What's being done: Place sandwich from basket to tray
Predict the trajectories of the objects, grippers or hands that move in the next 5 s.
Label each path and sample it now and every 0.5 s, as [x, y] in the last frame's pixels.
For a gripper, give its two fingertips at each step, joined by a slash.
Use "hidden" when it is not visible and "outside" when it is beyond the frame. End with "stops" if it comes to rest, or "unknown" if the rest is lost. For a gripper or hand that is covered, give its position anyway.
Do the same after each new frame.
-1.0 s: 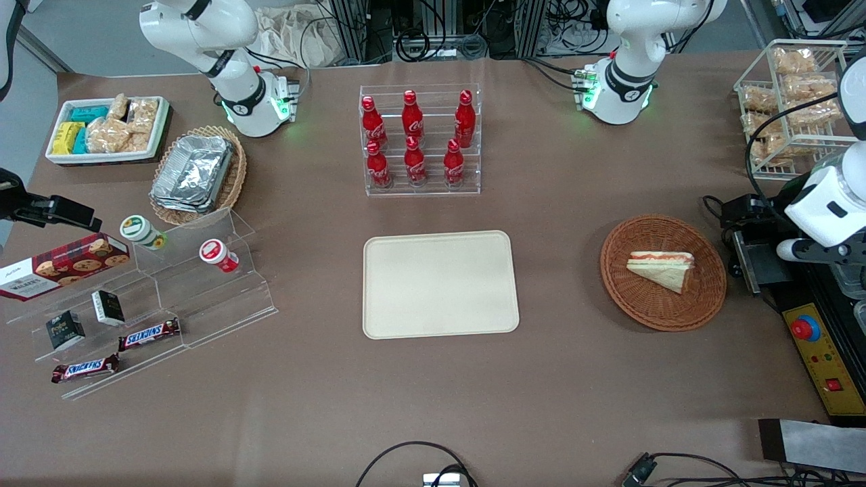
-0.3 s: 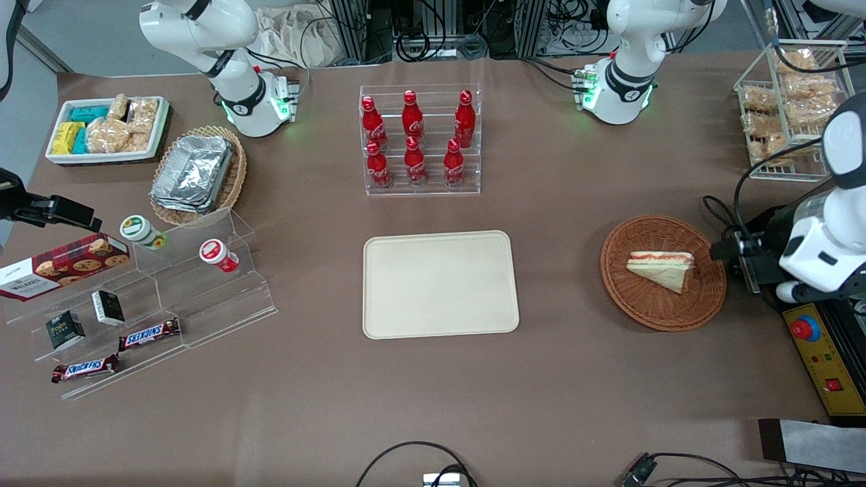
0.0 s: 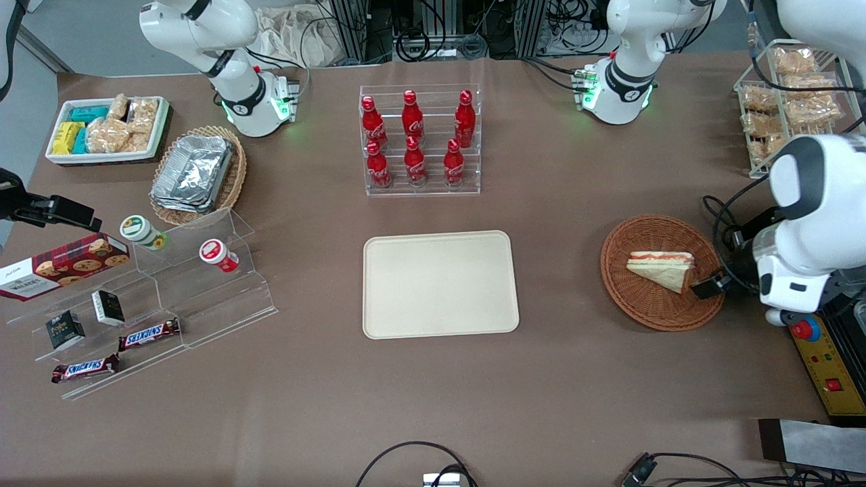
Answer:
wrapped triangular sandwich: [663, 268] [663, 268] [663, 268] [663, 268] [663, 268] [663, 268] [663, 267] [675, 252] [679, 220] [567, 232] [513, 252]
gripper: [696, 288]/[731, 266] [675, 292]/[698, 263] [678, 289]/[696, 259] [671, 291]/[687, 261] [683, 284]/[701, 251] [669, 278]/[687, 247] [667, 278]/[675, 263] [685, 264]/[690, 255] [687, 227]/[697, 222] [560, 231]/[570, 230] [498, 269]/[507, 268]

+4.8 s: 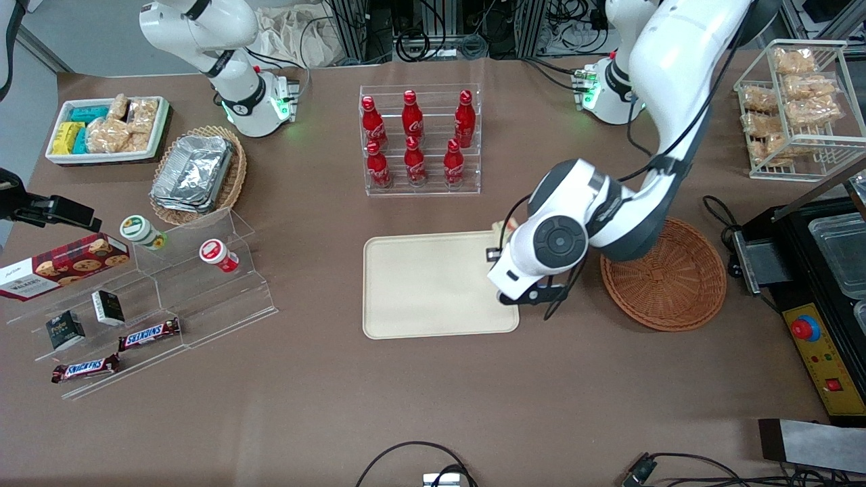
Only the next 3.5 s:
wrapped triangular sandwich: [513, 252] hidden hidden hidden hidden [490, 284] stops
gripper: [509, 256]/[518, 255] [493, 275]/[501, 274] [487, 287]/[495, 286] [485, 288]/[494, 286] [475, 291]/[505, 286] [515, 278]/[558, 265] [577, 241]/[621, 228] [670, 224]/[718, 217]

